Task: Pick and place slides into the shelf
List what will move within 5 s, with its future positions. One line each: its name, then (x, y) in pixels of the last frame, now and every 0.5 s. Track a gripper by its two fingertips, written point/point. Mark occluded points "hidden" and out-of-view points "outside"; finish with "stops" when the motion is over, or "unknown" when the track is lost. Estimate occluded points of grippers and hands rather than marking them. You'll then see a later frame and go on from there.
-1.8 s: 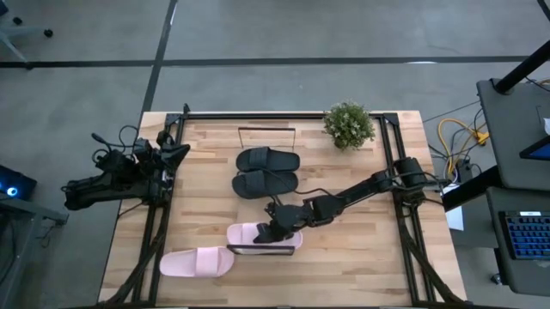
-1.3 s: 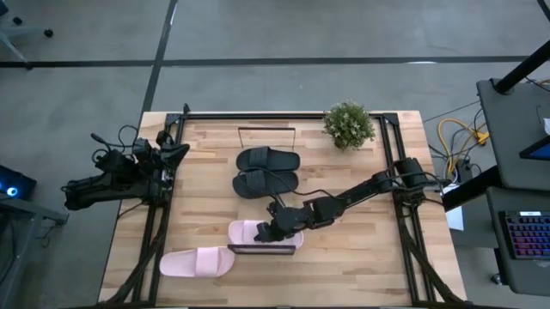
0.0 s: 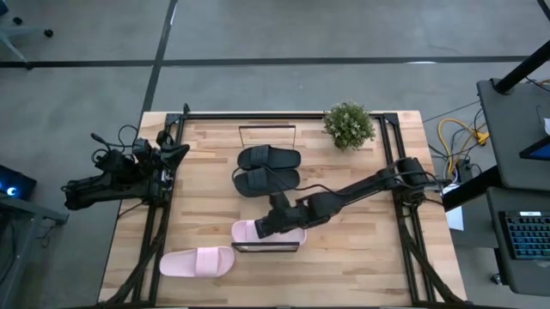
robot's left gripper: (189, 146)/(189, 146) (191, 155)/(191, 155) (198, 176)/(198, 176) (201, 167)/(201, 167) (205, 168)/(205, 168) (205, 168)/(205, 168) (205, 182)/(205, 182) (205, 191)/(205, 191) stops
robot's right gripper: (259, 226)/(267, 224) (271, 200)/(280, 198) (297, 171)/(305, 167) (313, 165)/(315, 163) (314, 169)/(314, 169) (314, 169)/(314, 169) (314, 171)/(314, 171) (312, 173)/(313, 172) (284, 198)/(294, 195) (262, 223)/(274, 220) (260, 221)/(270, 219)

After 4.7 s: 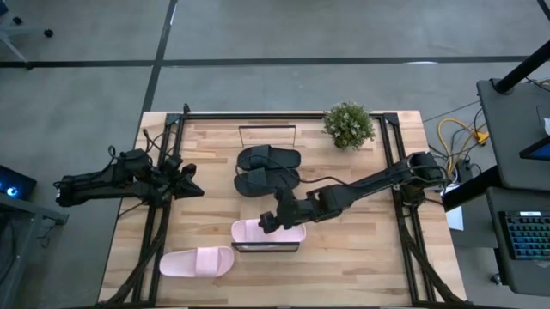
pink slide sandal: (268, 233) (268, 233) (268, 233) (268, 233) (268, 233) (268, 233) (268, 227) (268, 218) (268, 207) (273, 205) (276, 203)
robot's left gripper: (204, 193)/(204, 193) (203, 193)/(203, 193) (203, 193)/(203, 193) (203, 193)/(203, 193) (203, 193)/(203, 193) (203, 193)/(203, 193) (203, 193)/(203, 193) (202, 193)/(202, 193) (202, 193)/(202, 193) (200, 191)/(200, 191) (208, 182)/(208, 182)
robot's right gripper: (259, 223)/(270, 221) (262, 225)/(272, 222) (260, 224)/(269, 222) (252, 232)/(261, 231) (254, 232)/(261, 231) (258, 231)/(258, 231) (258, 227)/(258, 227) (258, 217)/(258, 217) (260, 206)/(260, 206) (272, 207)/(272, 207) (281, 206)/(281, 206)

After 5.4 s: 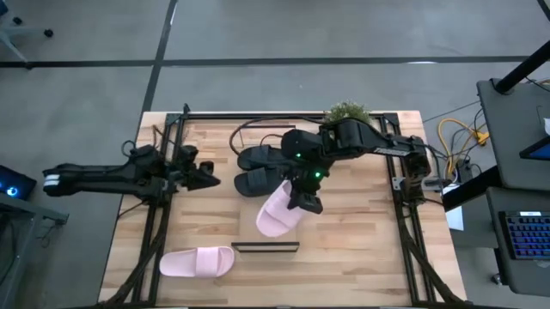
pink slide sandal: (283, 206) (283, 211) (282, 207) (280, 187) (279, 180) (279, 174) (280, 168) (281, 163) (281, 153) (272, 135) (254, 118)
robot's left gripper: (222, 182)/(220, 183) (251, 182)/(245, 182) (264, 182)/(258, 183) (260, 192)/(255, 193) (260, 195)/(256, 196) (260, 195)/(259, 195) (262, 188)/(262, 188) (262, 182)/(262, 182) (263, 185)/(262, 185) (259, 154)/(259, 154) (243, 132)/(243, 132)
robot's right gripper: (290, 208)/(290, 208) (291, 221)/(291, 221) (288, 209)/(288, 209) (286, 191)/(286, 191) (278, 187)/(278, 187) (277, 188)/(277, 188) (275, 180)/(275, 179) (274, 164)/(274, 163) (275, 152)/(275, 150) (317, 105)/(319, 103) (324, 120)/(330, 117)

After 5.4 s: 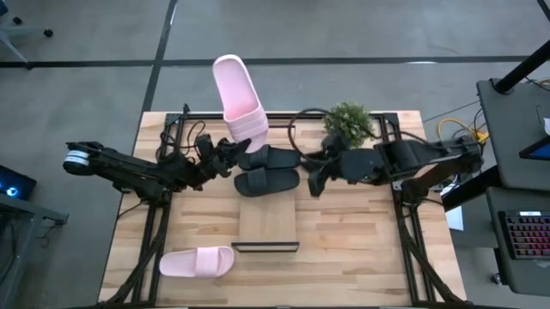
pink slide sandal: (241, 104) (231, 101) (232, 102) (235, 104) (235, 105) (246, 110) (243, 109) (245, 109) (248, 109) (254, 124) (263, 150)
robot's left gripper: (245, 135)/(245, 136) (237, 133)/(237, 134) (240, 136)/(239, 137) (241, 137)/(241, 138) (242, 138)/(241, 138) (249, 142)/(248, 143) (249, 143)/(248, 143) (249, 144)/(249, 144) (249, 144)/(247, 146) (244, 149)/(242, 152) (233, 155)/(231, 160)
robot's right gripper: (299, 161)/(303, 156) (287, 151)/(287, 148) (272, 151)/(274, 144) (266, 145)/(269, 139) (261, 146)/(263, 141) (260, 139)/(263, 134) (257, 139)/(259, 134) (258, 134)/(258, 133) (259, 133)/(259, 133) (268, 135)/(269, 135) (289, 149)/(289, 149)

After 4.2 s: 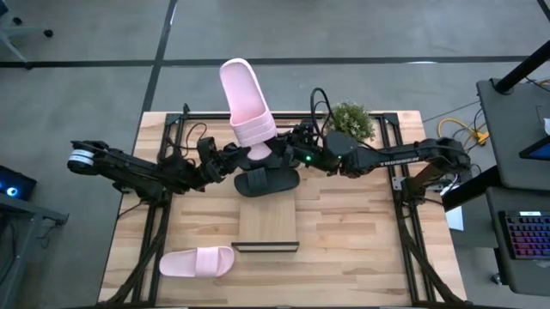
pink slide sandal: (248, 109) (258, 134) (267, 160) (276, 185) (278, 189) (281, 192) (284, 196) stops
robot's left gripper: (247, 143)/(244, 145) (239, 152)/(236, 157) (224, 153)/(223, 159) (223, 167)/(221, 174) (232, 175)/(228, 179) (230, 176)/(225, 178) (238, 179)/(233, 180) (236, 180)/(232, 182) (243, 183)/(239, 184) (249, 186)/(246, 187) (250, 187)/(249, 187)
robot's right gripper: (262, 132)/(262, 132) (277, 138)/(277, 137) (290, 165)/(290, 164) (300, 192)/(300, 191) (304, 196)/(304, 195) (307, 198)/(307, 198) (307, 199)/(308, 198) (308, 201)/(309, 201) (308, 201)/(308, 200) (304, 202)/(304, 202) (303, 201)/(303, 201)

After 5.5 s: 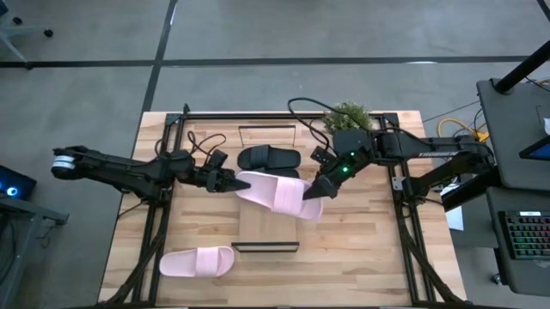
pink slide sandal: (279, 195) (276, 192) (276, 193) (271, 194) (264, 197) (264, 208) (265, 207) (267, 207) (270, 206) (269, 205) (270, 210)
robot's left gripper: (248, 183)/(247, 183) (245, 182)/(245, 182) (245, 181)/(245, 181) (240, 185)/(240, 185) (236, 196)/(237, 196) (241, 210)/(241, 210) (241, 211)/(242, 211) (245, 215)/(246, 214) (248, 211)/(249, 211) (247, 209)/(248, 208) (248, 214)/(248, 213)
robot's right gripper: (302, 199)/(303, 196) (307, 185)/(307, 182) (321, 160)/(321, 157) (320, 164)/(320, 160) (319, 163)/(320, 159) (320, 164)/(321, 160) (320, 164)/(321, 160) (319, 162)/(320, 158) stops

